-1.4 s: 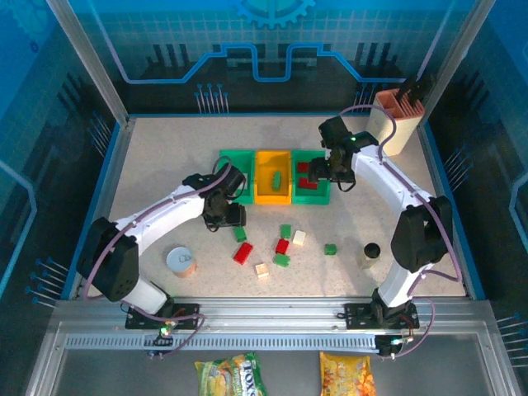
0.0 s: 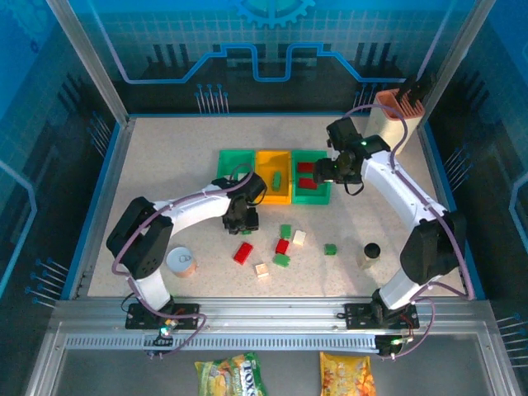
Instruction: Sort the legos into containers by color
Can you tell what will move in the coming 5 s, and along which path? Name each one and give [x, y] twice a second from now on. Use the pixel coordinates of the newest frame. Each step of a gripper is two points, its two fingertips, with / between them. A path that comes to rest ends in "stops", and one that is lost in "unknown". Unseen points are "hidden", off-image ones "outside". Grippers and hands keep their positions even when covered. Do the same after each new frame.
green lego brick: [245, 229] hidden hidden [262, 172] [262, 171] hidden hidden [264, 169] stops
robot's left gripper: [241, 230]/[251, 229] [255, 207]/[266, 206] [266, 187]/[277, 187] [261, 175]/[271, 176] [262, 167]/[274, 167] [262, 171]/[274, 172] [253, 181]/[266, 181] [238, 194]/[251, 194] [227, 199]/[239, 198] stops
robot's right gripper: [320, 178]/[343, 178] [325, 183]/[349, 183] [330, 186]/[354, 186] [331, 188]/[355, 188] [331, 187]/[356, 188] [331, 193]/[356, 193] [324, 212]/[347, 212] [304, 225]/[324, 226] [296, 234]/[311, 236] [294, 236]/[309, 239] [296, 238]/[306, 240]

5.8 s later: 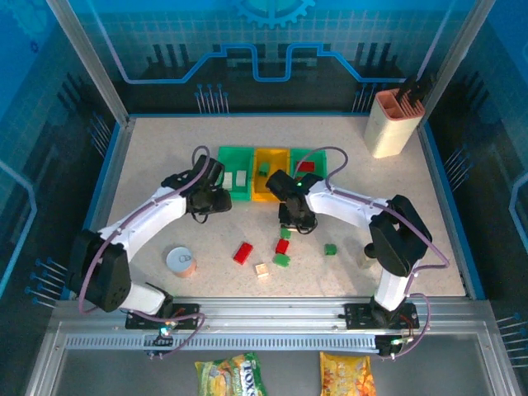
white lego brick: [292, 225] [262, 198] hidden hidden hidden hidden hidden [234, 167] stops
long red lego brick: [243, 253] [243, 253] [243, 253] [243, 253] [243, 253] [243, 253] [243, 253] [243, 253] [243, 253] [244, 252] [259, 235]
robot's left gripper: [213, 206]/[225, 204] [201, 229]/[214, 225] [201, 233]/[213, 229] [201, 236]/[213, 232] [201, 236]/[213, 232] [204, 237]/[216, 233] [220, 239]/[233, 237] [233, 243]/[249, 245] [235, 248]/[250, 253] [238, 249]/[247, 253] [250, 235]/[260, 238]
robot's right gripper: [290, 226]/[299, 227] [260, 199]/[270, 199] [235, 174]/[245, 173] [227, 170]/[236, 169] [224, 163]/[236, 162] [227, 162]/[240, 160] [238, 158]/[252, 157] [269, 168]/[283, 168] [285, 170]/[299, 171] [291, 173]/[305, 173] [313, 171]/[327, 173]

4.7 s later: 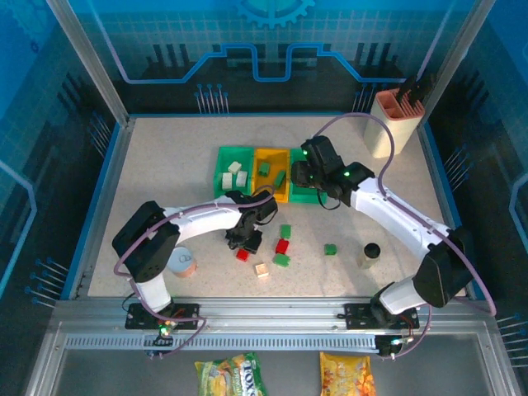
long red lego brick: [244, 252] [269, 223] [294, 195] [306, 186] [312, 185] stops
robot's left gripper: [241, 247]/[250, 250] [262, 221]/[272, 224] [291, 192]/[301, 193] [302, 181]/[312, 181] [305, 179]/[316, 178] [304, 181]/[316, 180] [292, 200]/[305, 202] [274, 231]/[289, 235] [274, 245]/[290, 249] stops
robot's right gripper: [297, 171]/[312, 172] [325, 174]/[340, 176] [344, 174]/[359, 178] [349, 178]/[364, 182] [351, 183]/[366, 186] stops

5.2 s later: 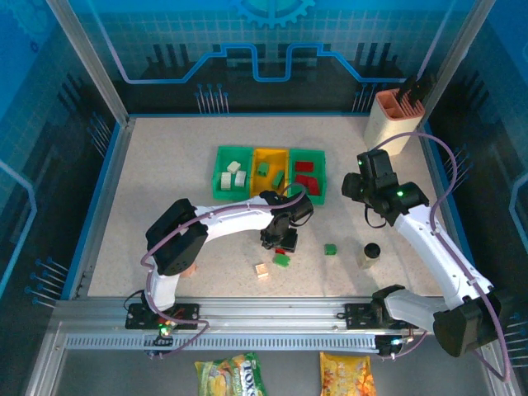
red lego brick: [282, 247] [281, 247] [286, 239] hidden hidden [298, 188] stops
robot's left gripper: [274, 246]/[287, 249] [275, 248]/[285, 250] [283, 234]/[293, 236] [296, 196]/[307, 197] [295, 186]/[305, 187] [292, 185]/[305, 186] [279, 194]/[292, 195] [258, 232]/[273, 233] [252, 257]/[271, 257] [254, 267]/[271, 268] [258, 268]/[268, 268]
robot's right gripper: [350, 183]/[364, 187] [350, 184]/[365, 188] [352, 185]/[366, 189] [356, 185]/[371, 189] [361, 186]/[376, 190] [362, 186]/[377, 190] [360, 186]/[375, 190] [355, 186]/[369, 190] stops

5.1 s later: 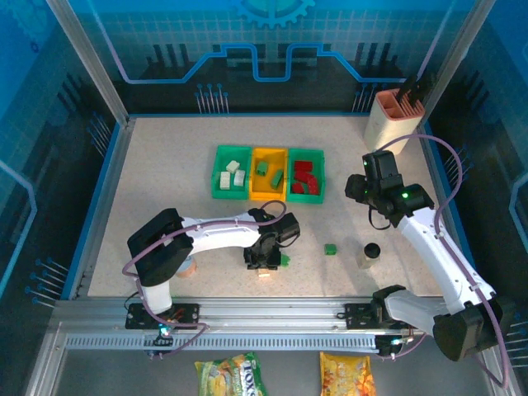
white lego brick: [264, 270] [264, 247] [246, 209] [241, 191] [237, 173] [241, 165] stops
robot's left gripper: [258, 268]/[268, 268] [258, 244]/[269, 244] [240, 207]/[251, 207] [220, 178]/[230, 177] [225, 171]/[235, 170] [230, 161]/[243, 159] [228, 163]/[241, 160] [225, 180]/[239, 177] [226, 188]/[239, 185] stops
robot's right gripper: [353, 185]/[367, 189] [354, 185]/[368, 188] [354, 185]/[368, 189] [354, 185]/[369, 189] [357, 186]/[372, 190] [362, 186]/[377, 190] [352, 190]/[367, 193] [336, 209]/[351, 211] [328, 234]/[343, 234] [325, 245]/[340, 244] [325, 252]/[336, 251]

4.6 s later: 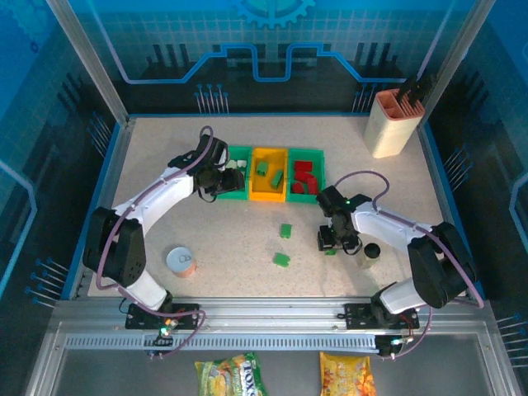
green lego brick: [330, 249] [330, 249] hidden hidden hidden hidden [262, 186] hidden hidden hidden hidden
robot's left gripper: [227, 188]/[240, 185] [227, 188]/[240, 185] [223, 188]/[236, 186] [215, 205]/[228, 203] [212, 212]/[225, 209] [213, 215]/[227, 212] [220, 219]/[233, 216] [242, 223]/[256, 221] [272, 222]/[286, 223] [279, 226]/[294, 228] [280, 231]/[292, 233]
robot's right gripper: [325, 248]/[340, 247] [325, 252]/[335, 251] [319, 238]/[328, 237] [291, 205]/[300, 204] [266, 185]/[274, 184] [259, 186]/[267, 184] [257, 186]/[269, 184] [264, 172]/[277, 170] [305, 175]/[318, 175] [328, 177]/[342, 178] [334, 181]/[347, 183]

